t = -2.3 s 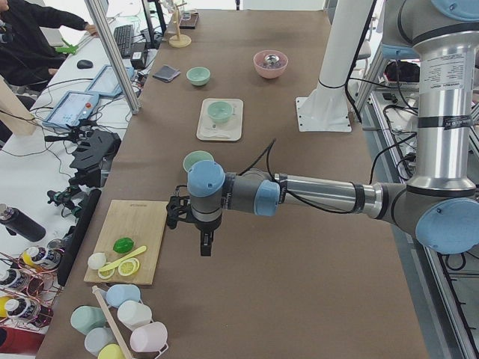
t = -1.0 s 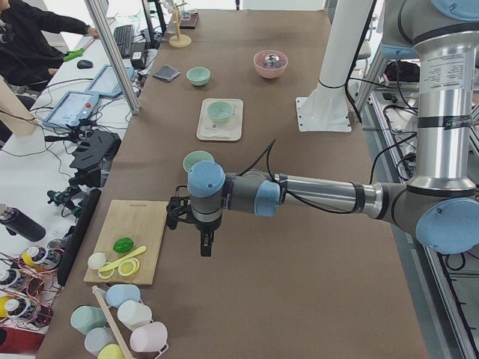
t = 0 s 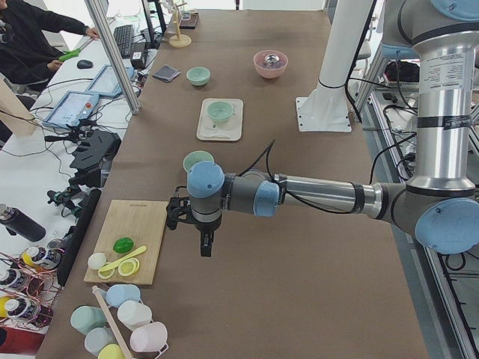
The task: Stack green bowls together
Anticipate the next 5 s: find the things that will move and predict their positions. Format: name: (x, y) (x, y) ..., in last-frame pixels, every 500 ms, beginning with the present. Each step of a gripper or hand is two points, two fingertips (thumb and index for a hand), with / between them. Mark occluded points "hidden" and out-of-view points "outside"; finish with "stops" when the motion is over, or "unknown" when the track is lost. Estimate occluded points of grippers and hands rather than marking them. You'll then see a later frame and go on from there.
hand on the right: (93, 37)/(98, 38) (100, 28)/(105, 28) (107, 21)/(112, 19) stops
robot's left gripper: (207, 251)/(210, 225) (207, 251)/(210, 225) (208, 252)/(210, 226) (207, 252)/(209, 225) (203, 250)/(206, 224) (200, 247)/(204, 221) (198, 244)/(203, 218) (190, 233)/(196, 208) (188, 213)/(194, 191) (185, 197)/(189, 178) (187, 186)/(190, 168)
robot's right gripper: (238, 10)/(237, 3) (238, 10)/(237, 3) (238, 10)/(237, 3) (238, 10)/(237, 3) (238, 9)/(236, 3) (238, 9)/(236, 3) (238, 9)/(236, 3) (237, 10)/(235, 3) (231, 15)/(229, 9) (226, 23)/(226, 16) (223, 27)/(222, 21)

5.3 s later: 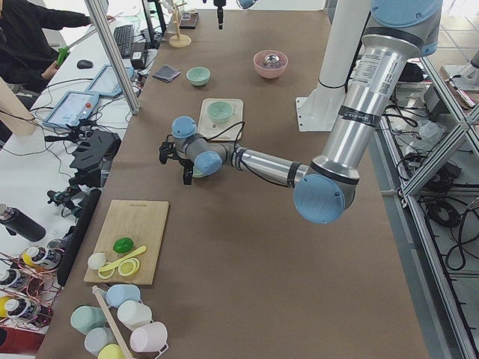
light green bowl: (198, 164) (198, 165) (198, 165) (192, 158) (190, 124) (200, 110) (205, 107) (210, 105) (215, 105) (219, 109) (219, 109)
robot's left gripper: (191, 182)/(194, 165) (199, 183)/(202, 168) (200, 180)/(200, 176) (189, 162)/(189, 161) (193, 137)/(193, 136) (204, 120)/(204, 119) (211, 112)/(211, 111) (215, 110)/(214, 109) (217, 112)/(217, 111) (223, 114)/(223, 112) (222, 116)/(221, 110)
robot's right gripper: (220, 30)/(220, 24) (218, 36)/(218, 30) (217, 39)/(217, 32) (217, 42)/(216, 35) (212, 51)/(212, 43) (201, 63)/(203, 55) (200, 70)/(203, 63) (203, 77)/(205, 71) (202, 72)/(202, 71) (198, 67)/(198, 67) (197, 66)/(197, 65)

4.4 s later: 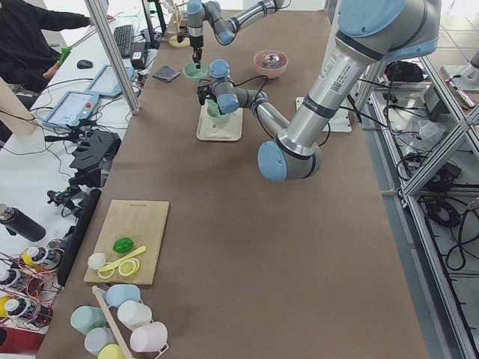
light green bowl: (195, 72) (194, 70) (193, 70) (205, 85) (211, 92) (216, 99) (217, 101) stops
hand on the left: (60, 61)/(61, 66) (60, 61)/(61, 66) (60, 61)/(61, 66) (60, 61)/(61, 66) (60, 62)/(62, 66) (61, 62)/(62, 66) (61, 62)/(62, 66) (61, 62)/(62, 66) (60, 60)/(61, 66) (63, 55)/(65, 60) (64, 50)/(67, 55)
robot's left gripper: (222, 113)/(222, 112) (224, 116)/(223, 111) (210, 120)/(208, 105) (195, 132)/(195, 114) (187, 144)/(189, 126) (187, 149)/(189, 130) (187, 152)/(189, 133) (181, 155)/(183, 136) (163, 181)/(171, 161) (161, 214)/(169, 191) (169, 238)/(177, 213)
robot's right gripper: (199, 68)/(199, 68) (197, 66)/(197, 66) (199, 68)/(199, 68) (208, 83)/(208, 83) (214, 91)/(215, 91) (219, 96)/(219, 95) (219, 97)/(220, 94) (216, 79)/(218, 72) (212, 58)/(210, 50) (212, 29)/(208, 21) (221, 15)/(217, 8)

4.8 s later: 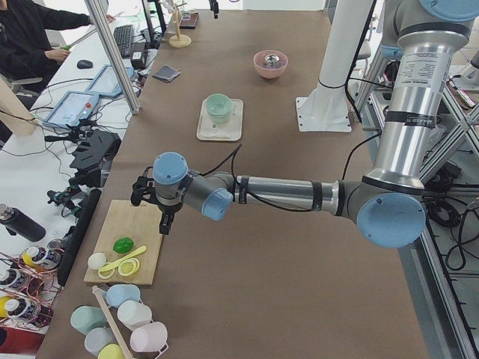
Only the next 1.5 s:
green-handled reacher stick: (85, 37) (82, 34) (79, 31) (76, 28)
hand on the left: (67, 51)/(69, 55) (62, 50)/(64, 55) (57, 49)/(60, 55) (52, 48)/(55, 55)
hand on the right: (109, 20)/(115, 19) (107, 19)/(113, 17) (105, 17)/(110, 15) (103, 16)/(107, 13)
robot's left gripper: (167, 228)/(174, 205) (174, 256)/(183, 230) (184, 274)/(190, 246) (187, 270)/(191, 242)
robot's right gripper: (217, 18)/(213, 11) (227, 10)/(223, 3) (240, 3)/outside (244, 3)/outside

